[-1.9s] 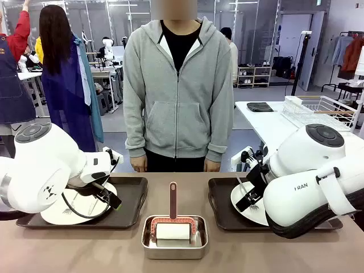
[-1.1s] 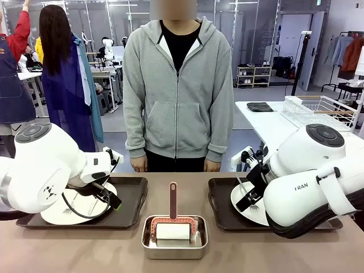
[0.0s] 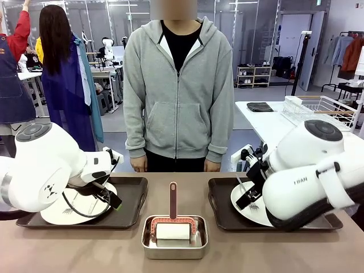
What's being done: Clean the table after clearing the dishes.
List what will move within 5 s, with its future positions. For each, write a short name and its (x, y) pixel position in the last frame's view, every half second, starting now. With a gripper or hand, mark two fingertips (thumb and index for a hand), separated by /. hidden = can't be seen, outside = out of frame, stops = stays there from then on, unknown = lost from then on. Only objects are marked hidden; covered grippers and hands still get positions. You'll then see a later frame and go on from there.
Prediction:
dark brown tray: (85, 203) (85, 203) (85, 203) (85, 203) (85, 203) (85, 203) (85, 203) (85, 203) (85, 203) (85, 203) (92, 196)
white plate: (79, 202) (79, 202) (79, 202) (79, 202) (79, 202) (79, 202) (79, 202) (79, 202) (79, 202) (79, 202) (86, 195)
silver fork: (75, 198) (75, 198) (75, 198) (75, 198) (75, 198) (75, 198) (75, 198) (75, 198) (75, 198) (75, 198) (81, 191)
silver knife: (98, 195) (98, 195) (98, 195) (98, 195) (98, 195) (98, 195) (98, 195) (98, 195) (98, 195) (98, 195) (105, 188)
hand on the left: (146, 169)/(142, 173) (146, 169)/(142, 173) (146, 169)/(142, 173) (147, 169)/(143, 173) (147, 169)/(143, 173) (146, 169)/(142, 173) (147, 169)/(143, 173) (148, 169)/(144, 173) (120, 166)/(117, 171) (59, 174)/(52, 181) (46, 182)/(37, 190)
hand on the right: (205, 169)/(209, 173) (205, 169)/(209, 173) (206, 169)/(210, 173) (206, 169)/(210, 173) (207, 169)/(210, 173) (206, 169)/(209, 173) (206, 169)/(209, 173) (207, 169)/(210, 173) (191, 169)/(193, 175) (155, 179)/(157, 190) (151, 181)/(154, 191)
robot's left gripper: (119, 208)/(100, 196) (128, 186)/(114, 184) (111, 147)/(113, 164) (98, 152)/(104, 172) (100, 151)/(106, 170) (36, 148)/(47, 170) outside outside stops
robot's right gripper: (258, 194)/(239, 207) (246, 178)/(232, 180) (241, 171)/(237, 157) (243, 164)/(243, 144) (244, 165)/(245, 145) (309, 157)/(317, 134) (362, 175)/outside outside stops

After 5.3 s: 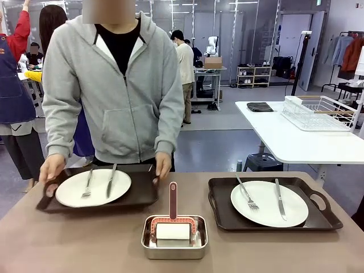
dark brown tray: (100, 188) (174, 155) (239, 127) (262, 121) (268, 123) (269, 122) (270, 121) stops
white plate: (93, 188) (172, 155) (240, 128) (261, 120) (267, 122) (268, 121) stops
silver fork: (88, 184) (167, 155) (231, 131) hidden hidden hidden hidden (264, 115) (267, 78) (268, 82) (269, 86)
silver knife: (111, 181) (178, 151) (232, 126) hidden hidden hidden hidden (264, 118) stops
dark gray cloth: (260, 107) (260, 107) (260, 107) (260, 107) hidden hidden hidden (257, 104) (267, 85) (269, 88) (270, 91)
hand on the left: (51, 177)/(44, 185) (149, 150)/(146, 161) (235, 127)/(236, 139) (269, 121)/(272, 130) (276, 123)/(276, 130) (272, 122)/(273, 128) (267, 121)/(270, 125) (265, 116)/(269, 119) (273, 92)/(275, 96) (269, 90)/(270, 93) (264, 87)/(265, 91)
hand on the right: (158, 173)/(161, 179) (199, 140)/(203, 143) (231, 113)/(237, 115) outside outside outside outside outside outside outside outside
robot's left gripper: outside outside outside (102, 127)/(98, 136) (164, 160)/(156, 155) (170, 167)/(168, 158) (171, 166)/(168, 157) (173, 176)/(173, 164) (173, 187)/(174, 177) (173, 194)/(174, 186) (173, 201)/(173, 194)

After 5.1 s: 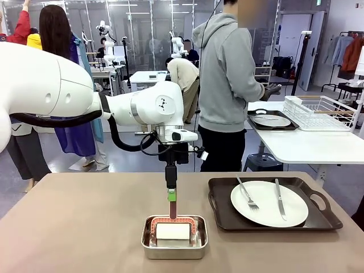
pink lint roller: (173, 220) (173, 220) (173, 220) (171, 211) (156, 182) (135, 170) (128, 176) (126, 183) (125, 190) (113, 196) (93, 200)
silver fork: (270, 87) (267, 79) (296, 84) (297, 98) (297, 105) stops
silver knife: (264, 118) (264, 118) (264, 118) (264, 118) (264, 118) (263, 104) (263, 93) (263, 91) (264, 89) (274, 91) (291, 96)
dark gray cloth: (271, 92) (266, 88) hidden (253, 93) hidden hidden hidden hidden (265, 93) (261, 94) (254, 97)
hand on the left: (263, 87)/(264, 91) (269, 84)/(270, 88) (296, 84)/(296, 89) (298, 93)/(297, 99) (275, 110)/(277, 114) (263, 104)/(265, 108) (265, 94)/(266, 98) (265, 92)/(266, 96) (265, 90)/(266, 94) (275, 90)/(276, 95) (292, 92)/(291, 98)
robot's left gripper: (173, 202)/(173, 195) (176, 204)/(176, 202) (175, 205)/(176, 204) (174, 202)/(174, 200) (159, 162)/(156, 162) (123, 151)/(119, 153) (125, 158)/(120, 159) (122, 164)/(118, 165) (119, 177)/(115, 179) (111, 187)/(107, 189) (91, 188)/(88, 191)

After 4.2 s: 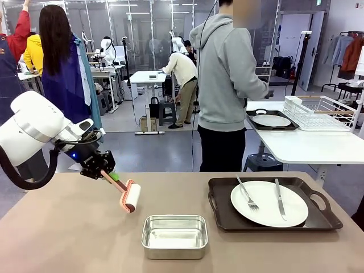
pink lint roller: (125, 193) (105, 197) (85, 202) (37, 203) (22, 195) (15, 184) (16, 174) (47, 162) (83, 157) (135, 177) (157, 196)
white plate: (271, 121) (271, 121) (271, 121) (271, 121) (273, 116) (275, 110) (277, 104) (280, 99) (291, 93) (329, 85) (331, 100)
silver knife: (264, 88) (281, 93) (298, 98) (301, 101) stops
dark gray cloth: (265, 93) (258, 96) (251, 98) (251, 109) (254, 110) (257, 110) (260, 109) (263, 106) (264, 104) (259, 101) hidden
hand on the left: (265, 89)/(266, 93) (282, 91)/(282, 96) (299, 92)/(297, 99) (285, 114)/(284, 121) (280, 113)/(280, 120) (278, 106)/(278, 112) (277, 100)/(278, 105) (284, 94)/(286, 99) (300, 85)/(301, 91) (336, 70)/(337, 79) (336, 86)/(338, 92)
robot's left gripper: (118, 179)/(114, 182) (106, 188)/(103, 190) (76, 189)/(72, 192) (27, 190)/(23, 192) (2, 175)/outside outside outside outside (89, 136)/(87, 135) (132, 161)/(135, 159) (156, 179)/(159, 176)

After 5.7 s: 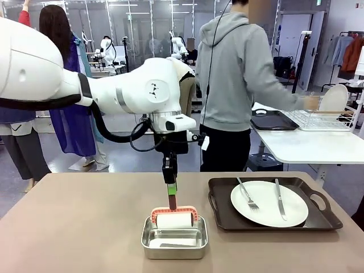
pink lint roller: (173, 209) (169, 218) stops
dark gray cloth: (250, 101) (259, 100) (258, 106) stops
hand on the left: (316, 100)/(317, 107) (242, 139)/(235, 143) (237, 141)/(230, 145) (241, 140)/(234, 144) (231, 141)/(226, 145) (204, 144)/(200, 150) (139, 155)/(136, 161) (147, 158)/(145, 163) (157, 161)/(154, 166) (164, 162)/(164, 167) (183, 170)/(185, 179)
hand on the right: outside (254, 96)/(257, 100) (250, 104)/(249, 109) outside outside (228, 132)/(229, 136) (200, 147)/(201, 151) (210, 159)/(212, 163) (218, 165)/(220, 170) (237, 163)/(239, 168) (284, 165)/(287, 173)
robot's left gripper: (174, 193)/(174, 191) (171, 205)/(171, 202) (171, 201)/(172, 190) (170, 199)/(172, 188) (171, 201)/(172, 190) (166, 175)/(167, 166) (94, 111)/(97, 118) outside outside stops

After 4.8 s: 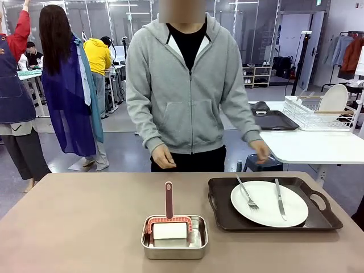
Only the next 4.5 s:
dark brown tray: (273, 204) (273, 204) (266, 187) (259, 167) (254, 137) (257, 122) (262, 114) (268, 118) (272, 119) (272, 119)
white plate: (270, 204) (270, 204) (264, 186) (259, 165) (256, 134) (258, 120) (262, 113) (267, 116) (270, 118) (270, 118)
silver fork: (247, 194) (247, 194) (242, 179) (239, 162) (245, 138) (251, 123) (257, 115) (261, 118) (264, 119) (264, 119)
silver knife: (280, 200) (280, 200) (273, 182) (264, 161) (253, 130) (256, 118) (259, 111) (262, 114) stops
hand on the left: (172, 161)/(175, 167) (199, 183)/(201, 197) (207, 174)/(207, 188) (220, 161)/(220, 175) (248, 136)/(251, 150) (259, 122)/(261, 132) (266, 114)/(269, 122) (269, 119)/(273, 123) (270, 120)/(274, 122) (265, 118)/(269, 120)
hand on the right: (260, 157)/(262, 163) (320, 177)/(325, 187) (304, 168)/(311, 175) (283, 153)/(292, 157) (253, 119)/(260, 121) (250, 108)/(256, 110) (249, 102)/(254, 103) outside outside outside
robot's right gripper: outside outside outside outside outside (303, 118)/(297, 99) (250, 113)/(237, 107) (223, 134)/(214, 136) (221, 141)/(220, 149) (222, 140)/(220, 147)

